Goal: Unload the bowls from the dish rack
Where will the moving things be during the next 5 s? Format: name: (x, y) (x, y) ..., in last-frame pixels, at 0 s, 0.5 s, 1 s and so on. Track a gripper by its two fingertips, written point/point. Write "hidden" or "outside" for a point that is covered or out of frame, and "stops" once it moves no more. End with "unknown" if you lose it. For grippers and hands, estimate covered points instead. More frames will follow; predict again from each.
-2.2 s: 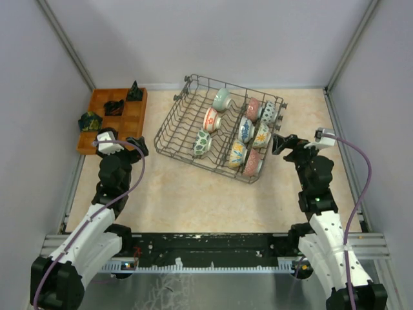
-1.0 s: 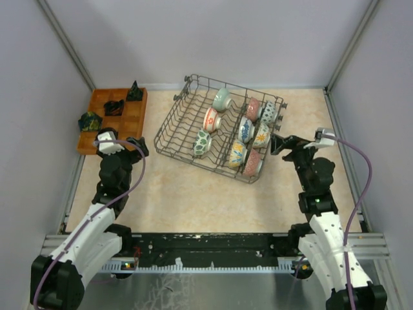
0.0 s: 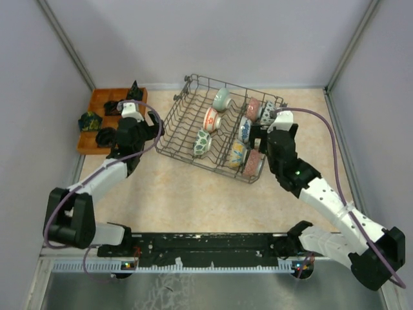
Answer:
wire dish rack: (220, 129) (220, 129) (220, 129) (220, 129) (220, 129) (219, 129) (219, 128) (217, 129) (211, 132) (207, 134) (206, 135)
mint green bowl: (222, 99) (222, 99) (222, 99) (221, 99) (218, 100) (217, 100) (216, 100) (212, 102) (202, 105) (195, 108) (193, 108)
white bowl with orange pattern: (212, 120) (212, 120) (212, 120) (212, 121) (212, 122) (212, 122) (212, 122) (209, 124) (203, 128) (197, 131) (196, 132)
green leaf bowl: (203, 143) (203, 143) (203, 143) (205, 144) (207, 146) (208, 147) (209, 147) (209, 149) (205, 154) (202, 156) (201, 157)
blue floral bowl: (246, 130) (246, 130) (246, 130) (247, 129) (247, 127) (248, 127) (248, 126) (245, 125) (238, 125) (233, 126) (231, 127)
yellow and blue bowl: (237, 154) (237, 154) (237, 154) (240, 153) (244, 152) (245, 152) (246, 151) (246, 150) (242, 150) (238, 151) (238, 151)
pink patterned bowl: (254, 109) (254, 109) (254, 109) (253, 107) (251, 106) (250, 105) (250, 104) (245, 104) (235, 103) (228, 104) (226, 105)
blue and white diamond bowl: (269, 113) (269, 113) (269, 113) (268, 111) (266, 108) (265, 107) (264, 105) (260, 104) (249, 102) (242, 102) (240, 103)
cream bowl with orange flowers: (262, 136) (262, 136) (262, 136) (263, 133) (264, 130) (265, 129) (265, 127) (262, 126) (254, 125) (248, 125) (246, 125)
pink bowl with dark floral interior: (253, 163) (253, 163) (253, 163) (256, 162) (261, 160) (263, 159) (264, 158) (264, 156) (262, 154) (259, 152) hidden
robot's left gripper: (143, 126)/(162, 122) (155, 129)/(171, 126) (160, 129)/(172, 128) (161, 133)/(165, 132) (160, 141)/(172, 138) (163, 129)/(173, 127) (167, 128)/(169, 128) (168, 133)/(168, 133) (159, 142)/(159, 142) (155, 148)/(155, 148) (150, 149)/(155, 147)
robot's right gripper: (253, 132)/(279, 133) (257, 133)/(283, 134) (257, 135)/(283, 136) (257, 136)/(283, 136) (256, 136)/(282, 136) (256, 136)/(282, 136) (256, 136)/(282, 137) (257, 138)/(283, 139) (257, 140)/(283, 140) (255, 138)/(281, 138) (248, 138)/(273, 136)

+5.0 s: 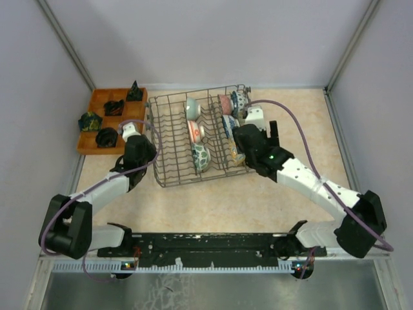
robot's right gripper: (247, 139)/(271, 136) (250, 145)/(264, 141) (251, 148)/(260, 144) (255, 150)/(261, 147) (258, 148)/(260, 147) (258, 148)/(260, 147) (259, 146)/(260, 145) (261, 142)/(262, 142) (262, 143)/(263, 143) (263, 143)/(264, 143) (267, 138)/(268, 138)

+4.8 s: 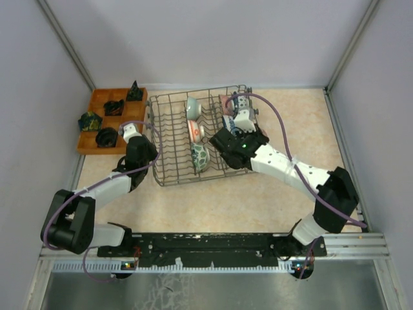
pink bowl with dark floral interior: (259, 139) hidden (276, 104) stops
robot's left gripper: (149, 148)/(153, 146) (149, 148)/(153, 146) (144, 149)/(153, 144) (135, 147)/(153, 138) (137, 132)/(155, 123) (145, 123)/(162, 114) (144, 135)/(161, 126) stops
robot's right gripper: (267, 138)/(268, 138) (277, 131)/(278, 131) (294, 109)/(295, 109) (289, 110)/(290, 111) (287, 109)/(288, 109) (284, 110)/(286, 111) (281, 105)/(289, 110) (257, 91)/(270, 91) (232, 102)/(242, 98) (239, 111)/(247, 106) (241, 115)/(248, 111)

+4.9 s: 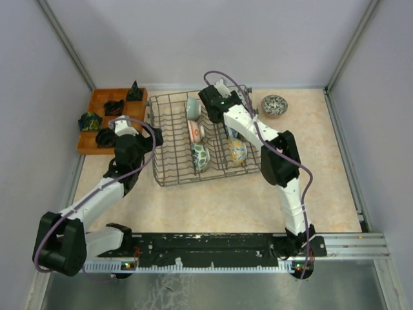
cream bowl with orange flowers: hidden hidden hidden (246, 125) (246, 125) (248, 120) (249, 113) (251, 105) (263, 98) (277, 87) (272, 96)
robot's right gripper: (241, 115)/(248, 111) (244, 119)/(250, 116) (248, 118)/(250, 117) (249, 118)/(250, 117) (249, 116)/(249, 115) (248, 113)/(249, 113) (250, 107)/(250, 107) (253, 99)/(254, 98) (279, 92)/(280, 92) (288, 92)/(289, 92) (283, 101)/(284, 101)

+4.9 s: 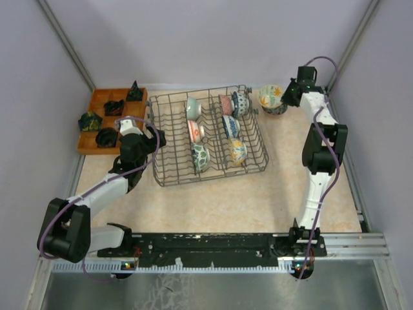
robot's right gripper: (282, 101)/(283, 101) (284, 101)/(284, 101) (285, 105)/(286, 105) (284, 107)/(285, 108) (282, 106)/(286, 108) (281, 105)/(287, 109) (284, 104)/(290, 107) (284, 104)/(292, 107) (234, 77)/(249, 75) (232, 94)/(243, 89) (234, 98)/(242, 94)

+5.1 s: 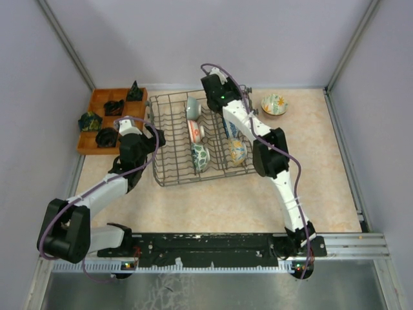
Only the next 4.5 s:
blue and white diamond bowl: (240, 103) (240, 103) (240, 103) (240, 103) (240, 103) (240, 100) (240, 96) (238, 89) (243, 86) (256, 95)
robot's right gripper: (235, 98)/(242, 94) (236, 102)/(242, 98) (238, 98)/(242, 96) (240, 100)/(242, 99) (241, 99)/(242, 98) (241, 99)/(242, 98) (241, 91)/(242, 90) (242, 82)/(243, 81) (255, 81)/(256, 80) (273, 87)/(274, 87)

